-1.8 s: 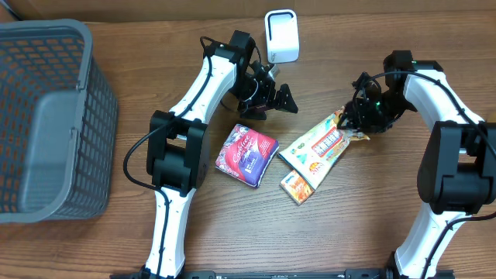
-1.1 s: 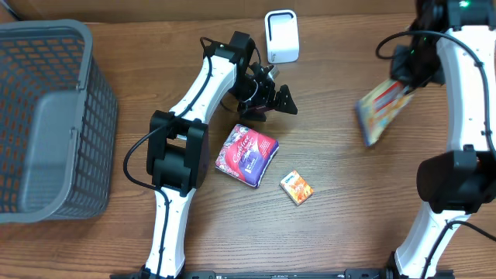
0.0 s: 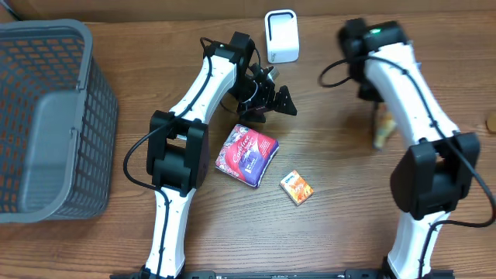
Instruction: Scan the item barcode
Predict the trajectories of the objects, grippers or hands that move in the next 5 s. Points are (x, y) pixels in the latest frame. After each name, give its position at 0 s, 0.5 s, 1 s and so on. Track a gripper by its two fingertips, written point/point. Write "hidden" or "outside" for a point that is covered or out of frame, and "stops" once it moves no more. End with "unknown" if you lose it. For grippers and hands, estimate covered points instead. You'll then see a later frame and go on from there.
pale yellow snack bag: (387, 112) (360, 119) (339, 124) (341, 122) (334, 123) (316, 120) (297, 111) (285, 105) (280, 105) (270, 106) (261, 107)
pink and purple Carefree pack: (246, 155) (246, 155) (246, 155) (243, 158) (243, 158) (242, 158) (238, 159) stops
robot's left gripper: (267, 120)/(294, 112) (267, 122)/(293, 114) (256, 128)/(280, 120) (260, 125)/(263, 125) (285, 117)/(285, 117) (297, 123)/(297, 123) (279, 121)/(279, 121) (251, 80)/(251, 79) (283, 113)/(283, 113) (241, 116)/(241, 116) (251, 108)/(251, 108)
robot's right gripper: (398, 100)/(398, 100) (354, 105)/(354, 105) (294, 108)/(314, 110) (350, 88)/(351, 88) (355, 119)/(355, 119) (314, 125)/(314, 125) (315, 125)/(315, 125) (312, 118)/(312, 118) (310, 110)/(310, 110) (324, 119)/(324, 119) (304, 86)/(304, 86)

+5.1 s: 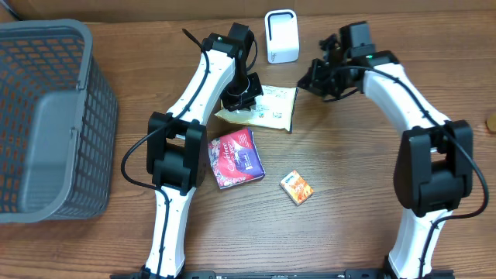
pale yellow snack bag: (259, 107) (260, 109) (279, 105) (295, 102) (294, 102) (293, 102) (293, 102) (292, 102) (292, 102) (294, 103) (297, 104)
robot's left gripper: (252, 108)/(252, 108) (252, 109)/(252, 109) (255, 105)/(255, 105) (286, 93)/(286, 93) (240, 114)/(240, 114) (255, 73)/(255, 73) (270, 94)/(270, 94) (226, 99)/(226, 99) (282, 82)/(282, 82) (259, 106)/(259, 106) (240, 83)/(243, 81)
robot's right gripper: (297, 86)/(297, 86) (280, 118)/(280, 118) (321, 114)/(321, 114) (316, 113)/(316, 113) (315, 115)/(315, 115) (315, 114)/(315, 114) (315, 115)/(315, 115) (315, 116)/(315, 116) (315, 116)/(315, 116) (317, 121)/(317, 121) (328, 112)/(329, 113)

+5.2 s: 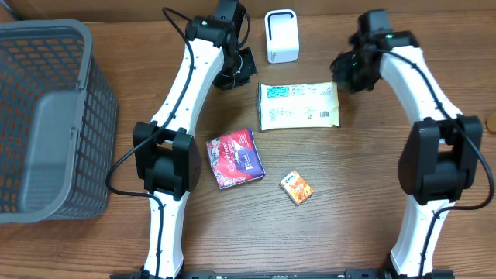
pale yellow snack bag: (299, 105) (299, 105) (298, 103) (299, 98) (300, 98) (300, 98) (295, 101) (308, 112) (379, 102) (405, 102) (405, 110)
robot's left gripper: (246, 82)/(247, 82) (280, 92)/(280, 92) (241, 114)/(241, 114) (223, 99)/(224, 98) (222, 105)/(240, 95) (229, 106)/(248, 96) (229, 106)/(249, 96) (231, 107)/(252, 96) stops
robot's right gripper: (335, 79)/(338, 80) (328, 74)/(328, 74) (331, 102)/(331, 102) (340, 119)/(340, 119) (338, 66)/(358, 69) (315, 89)/(332, 91) (309, 103)/(310, 103) (324, 111)/(324, 111) (395, 99)/(395, 99) (418, 99)/(418, 99) (406, 117)/(406, 117)

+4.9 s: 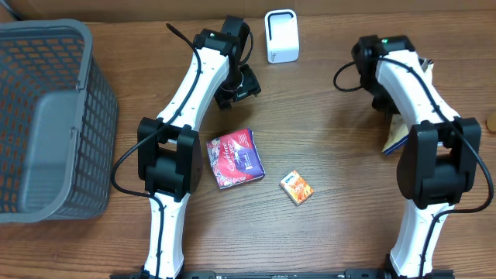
pale yellow snack bag: (411, 109) (380, 116) (350, 123) (338, 124) (337, 122) (336, 117) (330, 86) (306, 25) (278, 25) (281, 24) (311, 19)
robot's right gripper: (413, 115)/(413, 115) (364, 115)/(367, 115) (318, 123)/(332, 122) (321, 87)/(353, 93) (325, 113)/(352, 119) (335, 120)/(337, 120) (332, 80)/(334, 80) (312, 4)/(312, 4) (282, 25)/(282, 25) (288, 16)/(288, 16) outside

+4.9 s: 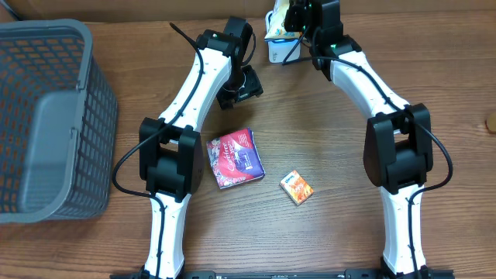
pale yellow snack bag: (285, 10) (412, 52) (488, 78) hidden hidden hidden hidden hidden hidden hidden hidden
pink and purple Carefree pack: (236, 159) (236, 159) (236, 159) (236, 159) (236, 159) (236, 159) (236, 159) (236, 159) (236, 159) (237, 159) (269, 160)
robot's left gripper: (235, 106)/(256, 96) (235, 106)/(256, 96) (240, 107)/(260, 98) (242, 106)/(263, 98) (242, 107)/(263, 98) (240, 111)/(265, 102) (225, 112)/(248, 104) (192, 124)/(233, 111) (198, 152)/(235, 144) (206, 159)/(234, 152) (250, 151)/(271, 147)
robot's right gripper: (294, 2)/(295, 2) outside outside outside outside outside (397, 62)/(414, 86) (330, 78)/(357, 90) (304, 94)/(334, 101) stops

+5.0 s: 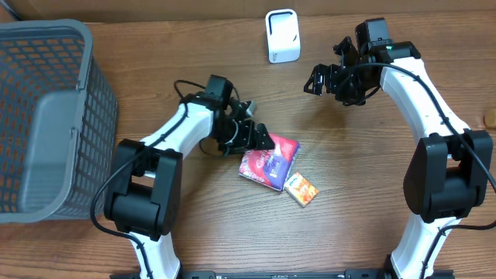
pink and purple Carefree pack: (269, 160) (276, 163) (276, 163) (276, 164) (274, 164) (271, 164) (271, 164) (282, 152) (282, 146) (278, 143) (288, 143)
robot's left gripper: (250, 151)/(271, 147) (235, 152)/(261, 147) (222, 167)/(248, 160) (222, 170)/(248, 163) (229, 153)/(254, 144) (216, 135)/(242, 123) (229, 188)/(254, 181) (243, 170)/(266, 164) (221, 139)/(245, 130) (223, 146)/(250, 137) (222, 146)/(249, 138)
robot's right gripper: (304, 92)/(333, 98) (310, 111)/(335, 118) (292, 140)/(311, 144) (292, 147)/(305, 150) (290, 158)/(300, 160) (299, 140)/(312, 142) (281, 147)/(295, 146) (286, 143)/(300, 142) (288, 140)/(302, 139) (291, 138)/(306, 138) (300, 141)/(300, 141)

